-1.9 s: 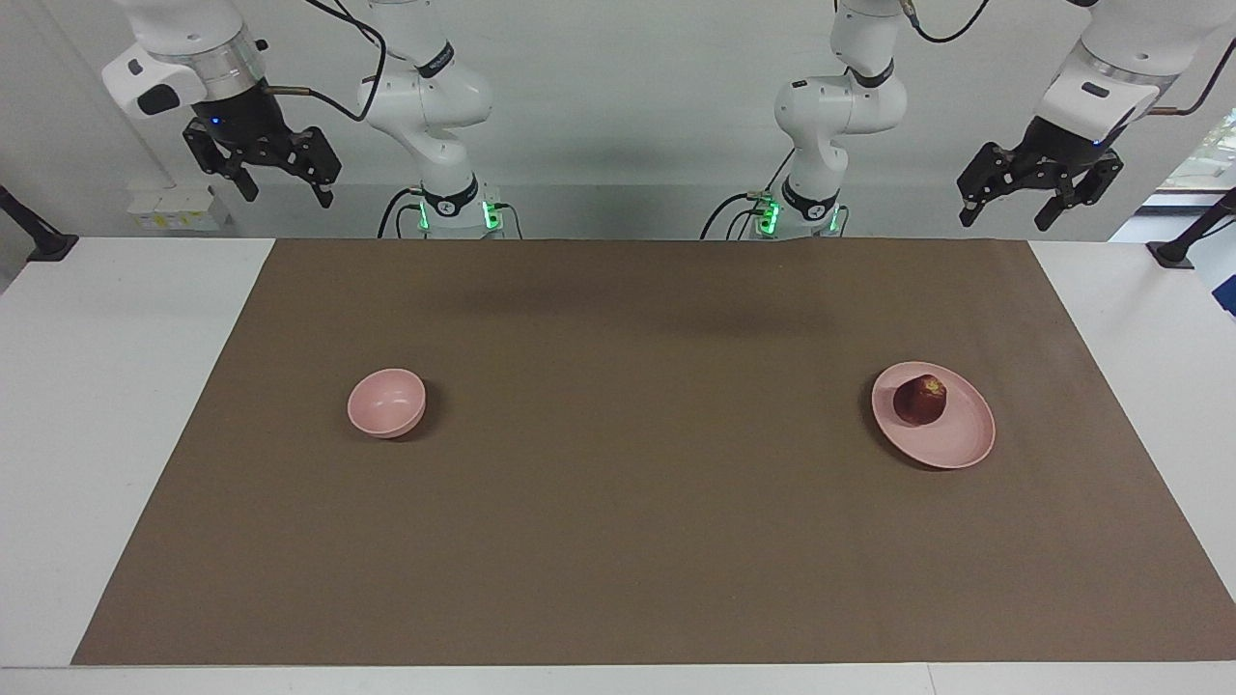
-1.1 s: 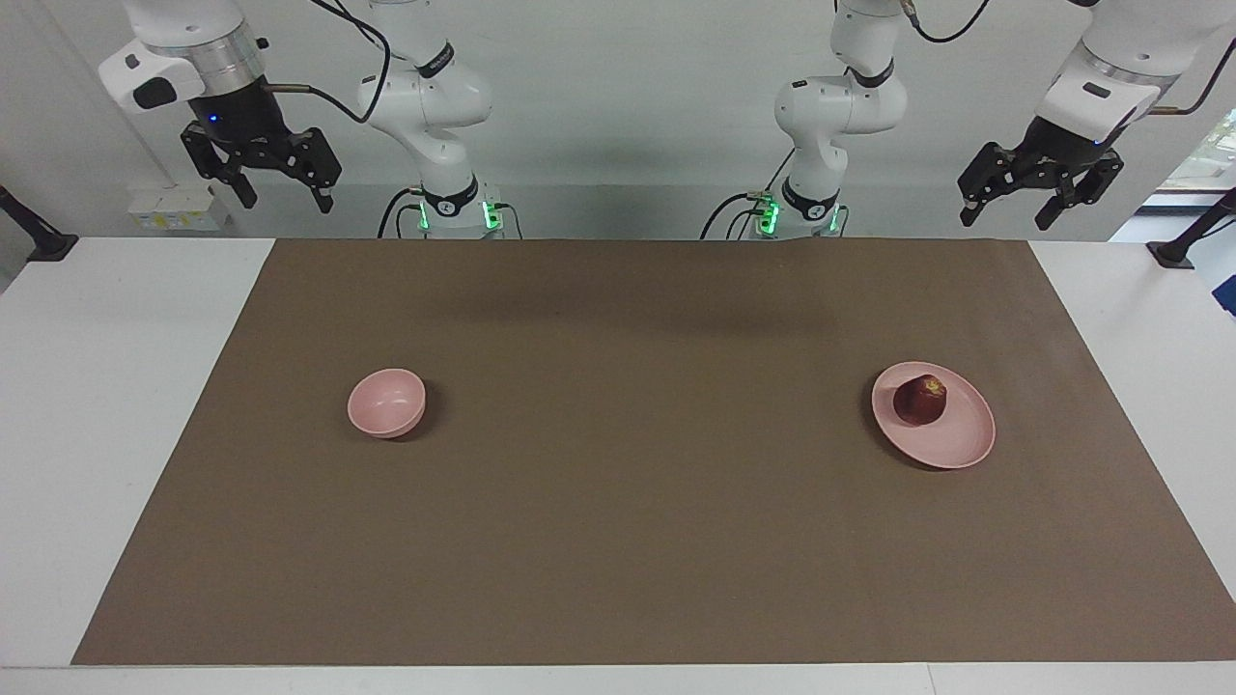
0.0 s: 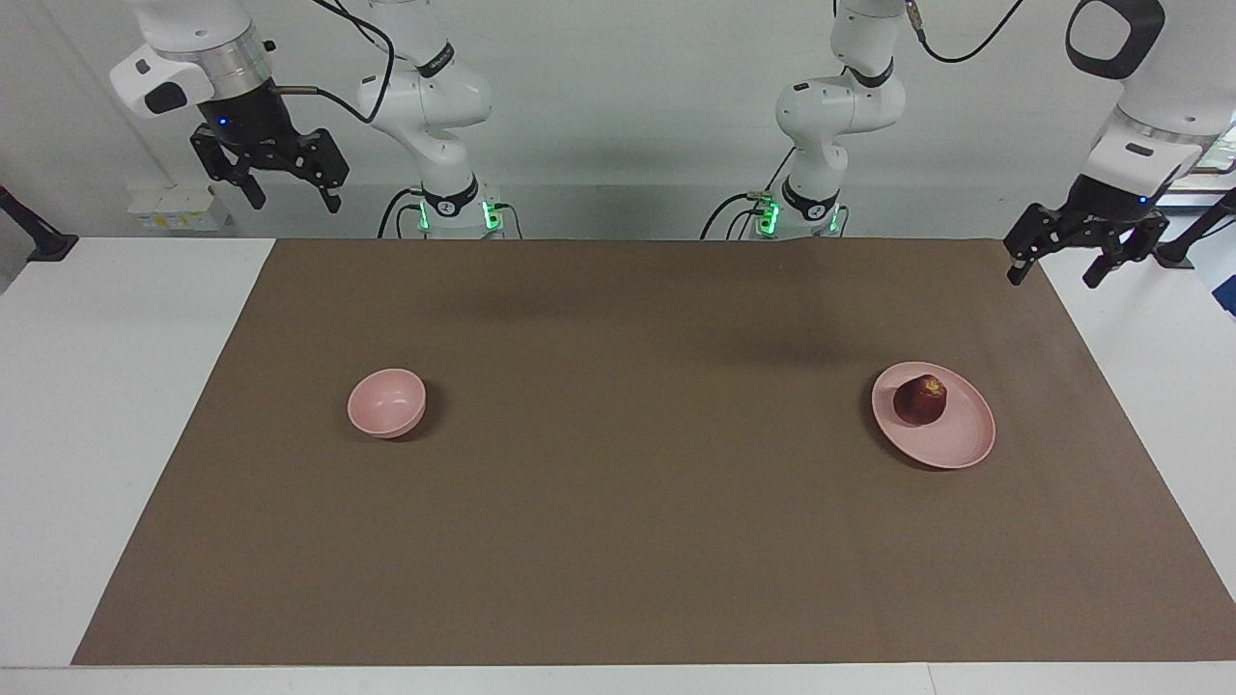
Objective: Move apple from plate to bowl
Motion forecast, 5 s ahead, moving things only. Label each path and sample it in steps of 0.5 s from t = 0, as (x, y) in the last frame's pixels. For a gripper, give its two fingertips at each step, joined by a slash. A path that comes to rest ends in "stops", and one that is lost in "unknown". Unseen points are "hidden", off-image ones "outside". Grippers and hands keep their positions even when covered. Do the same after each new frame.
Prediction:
dark red apple: (919, 400) (919, 400) (919, 400) (921, 401) (925, 403) (925, 404) (870, 378) (751, 364) (675, 344) (655, 334) (653, 332)
robot's left gripper: (1017, 280)/(1087, 282) (969, 355)/(1031, 357) (909, 394)/(962, 398) (902, 405)/(952, 408) (911, 410)/(947, 412) (921, 408)/(959, 411) (856, 378)/(889, 385) (740, 365)/(768, 379) (657, 335)/(685, 354) (642, 326)/(670, 348) (636, 323)/(663, 345)
robot's right gripper: (263, 204)/(333, 208) (275, 209)/(344, 212) (300, 229)/(366, 229) (311, 242)/(375, 242) (340, 255)/(401, 253) (424, 261)/(478, 262) (521, 261)/(556, 272) (606, 306)/(623, 336) (627, 320)/(640, 354) (635, 321)/(650, 355) (640, 325)/(653, 353)

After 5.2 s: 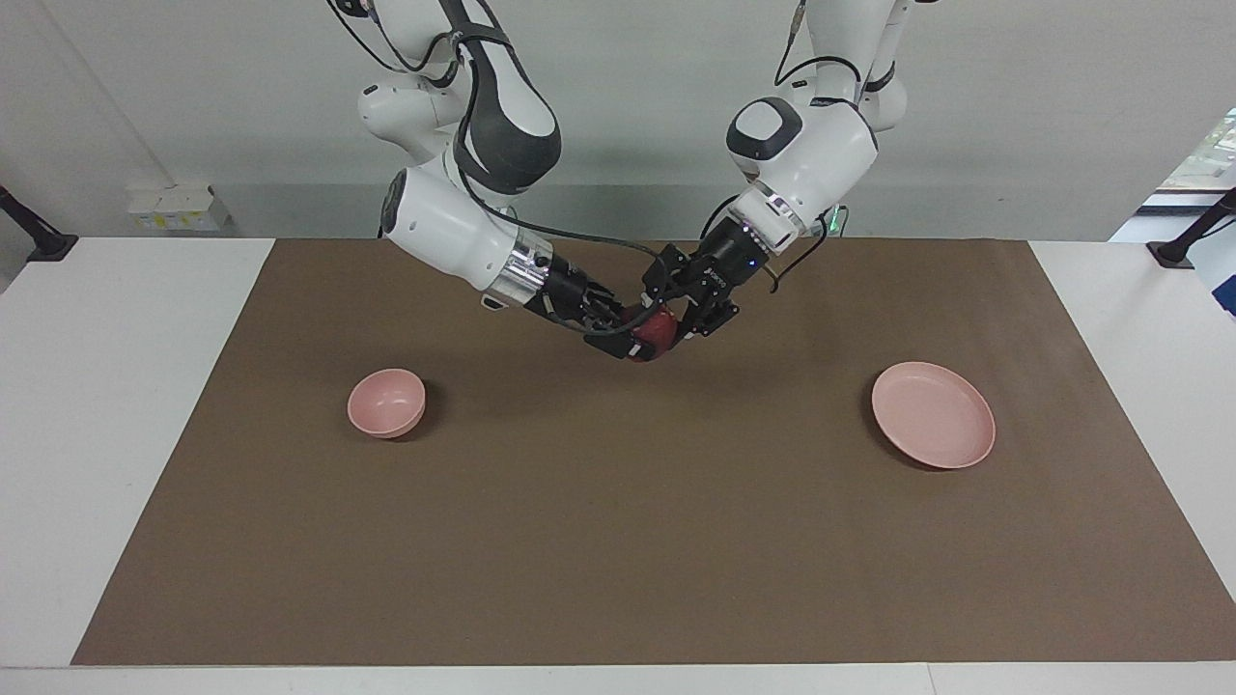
dark red apple: (653, 332) (638, 335) (611, 343) (518, 350) (434, 355) (412, 373) (391, 392) (384, 401) (385, 403) stops
robot's left gripper: (635, 323)/(662, 345) (630, 313)/(665, 343) (638, 317)/(677, 349) (678, 340)/(719, 369) (736, 365)/(785, 389) (785, 378)/(843, 399) (836, 333)/(903, 352) (895, 283)/(968, 295) (908, 274)/(980, 283) (912, 242)/(985, 251) (912, 222)/(983, 230)
robot's right gripper: (640, 326)/(652, 353) (628, 327)/(640, 353) (613, 334)/(627, 360) (519, 353)/(544, 374) (383, 351)/(421, 364) (357, 378)/(396, 388) (362, 396)/(399, 407) (368, 398)/(404, 409) (360, 398)/(407, 412) (318, 360)/(374, 373) (284, 247)/(350, 252)

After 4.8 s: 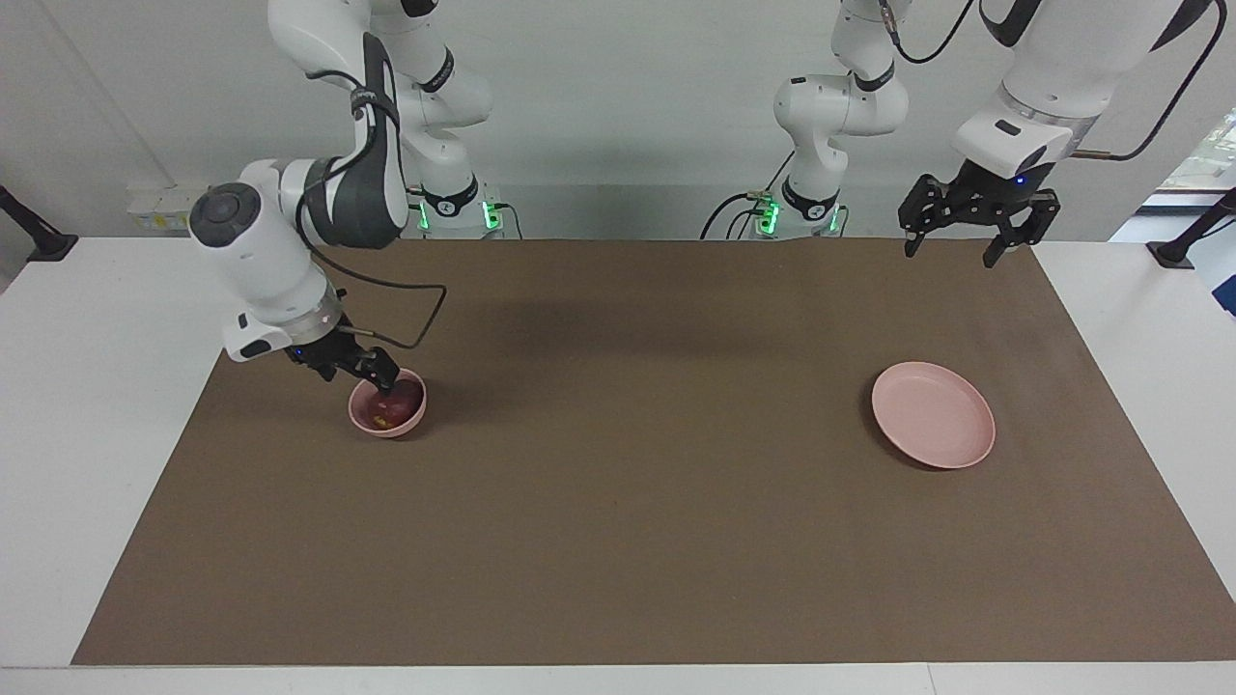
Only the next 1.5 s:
robot's right gripper: (298, 307)/(360, 316) (272, 195)/(342, 198) (267, 184)/(340, 182) (264, 185)/(337, 183)

